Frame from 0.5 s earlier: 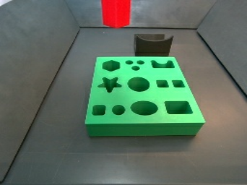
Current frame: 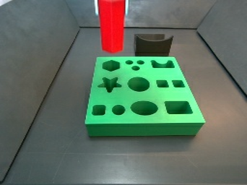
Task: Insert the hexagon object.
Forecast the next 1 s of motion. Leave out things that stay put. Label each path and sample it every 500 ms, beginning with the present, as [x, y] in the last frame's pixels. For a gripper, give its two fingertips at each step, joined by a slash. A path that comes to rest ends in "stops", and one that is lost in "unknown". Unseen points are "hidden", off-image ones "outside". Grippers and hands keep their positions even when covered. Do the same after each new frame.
red hexagonal peg: [112, 24] [108, 40] [109, 47]
robot gripper: [97, 15]/[126, 15] [95, 33]/[120, 34] [98, 41]/[120, 42]

